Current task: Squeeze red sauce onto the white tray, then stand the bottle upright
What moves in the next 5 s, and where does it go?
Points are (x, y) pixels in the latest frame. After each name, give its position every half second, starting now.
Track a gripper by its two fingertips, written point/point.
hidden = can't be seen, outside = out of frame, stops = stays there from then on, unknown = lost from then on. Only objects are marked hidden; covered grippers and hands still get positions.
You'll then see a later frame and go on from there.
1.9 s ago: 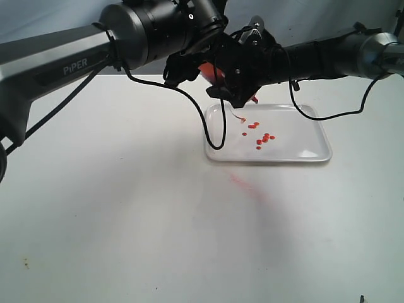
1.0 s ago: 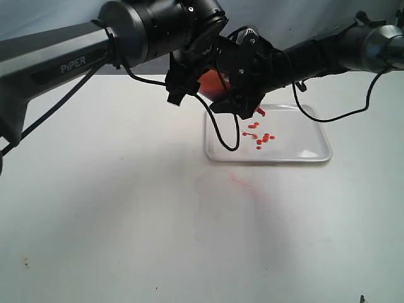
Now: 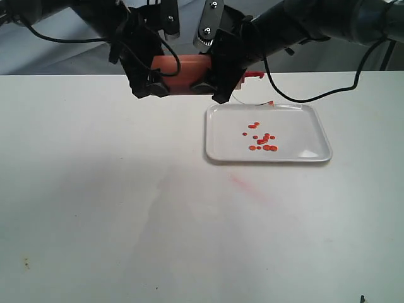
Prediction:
red sauce squeeze bottle: (196, 74) (203, 95) (211, 116) (216, 128) (216, 128) (216, 128) (216, 128) (216, 125) (217, 116) (221, 90) (222, 76)
robot's left gripper: (162, 62)/(165, 92) (170, 77)/(173, 103) (184, 94)/(186, 117) (199, 100)/(200, 122) (199, 100)/(200, 122) (199, 99)/(200, 122) (199, 99)/(200, 121) (199, 99)/(200, 121) (199, 97)/(201, 119) (200, 60)/(202, 86) (195, 62)/(196, 88)
robot's right gripper: (194, 89)/(203, 58) (196, 92)/(204, 63) (200, 99)/(206, 71) (192, 71)/(204, 48) (231, 82)/(247, 80) (242, 131)/(252, 112) (222, 138)/(234, 96) (220, 155)/(235, 117) (222, 147)/(234, 121) (231, 106)/(241, 74) (248, 96)/(251, 59)

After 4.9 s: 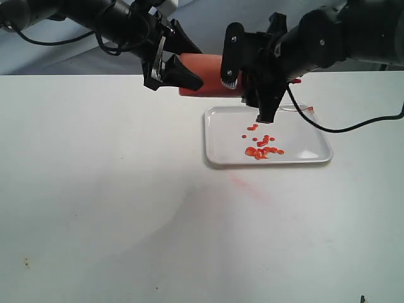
red sauce squeeze bottle: (224, 76) (211, 74) (195, 81) (175, 106) (139, 132) (118, 155) (113, 159) (108, 163) (110, 163) (115, 161) (130, 161)
robot's left gripper: (198, 58)/(199, 85) (187, 64)/(191, 89) (174, 78)/(179, 99) (156, 112)/(161, 126) (125, 145)/(129, 158) (108, 166)/(111, 180) (107, 171)/(110, 185) (105, 180)/(105, 195) (108, 181)/(108, 195) (113, 175)/(114, 188) (110, 163)/(112, 176)
robot's right gripper: (250, 99)/(254, 62) (244, 81)/(240, 41) (230, 71)/(213, 34) (202, 89)/(177, 58) (162, 115)/(134, 88) (130, 132)/(95, 113) (122, 136)/(86, 116) (112, 146)/(70, 107) (113, 141)/(87, 85) (124, 142)/(121, 82) (124, 152)/(130, 93)

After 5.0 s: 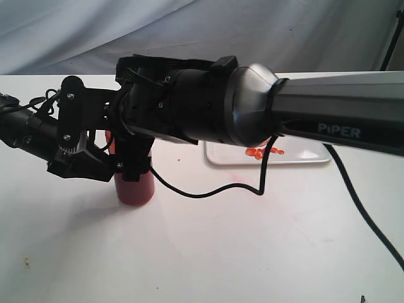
robot's left gripper: (110, 163)/(112, 176) (109, 165)/(111, 178) (108, 167)/(110, 180) (101, 145)/(104, 160) (109, 99)/(115, 111) (114, 72)/(121, 77) (115, 62)/(121, 62) outside outside stops
robot's right gripper: (124, 152)/(130, 93) (112, 144)/(127, 84) (92, 126)/(121, 67) (168, 5)/(168, 4) outside (314, 12)/(314, 12) (346, 59)/(346, 59) (398, 61)/(398, 61) (401, 63)/(401, 63) stops

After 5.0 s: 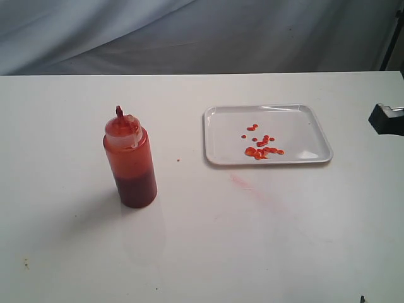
red sauce squeeze bottle: (131, 164) (131, 164) (131, 164) (131, 164) (131, 164) (131, 164) (129, 165) (125, 168) (122, 170) (121, 174) (121, 177)

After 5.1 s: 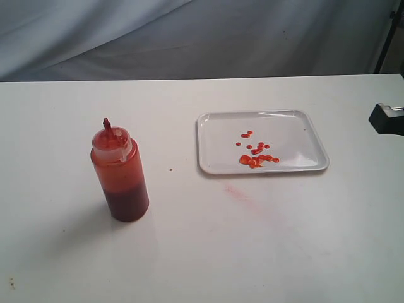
robot's right gripper: (402, 63)/(402, 63) (402, 63)/(402, 63) (379, 82)/(379, 82) (351, 173)/(351, 173) (365, 170)/(365, 170) (379, 157)/(379, 157) outside outside outside outside outside

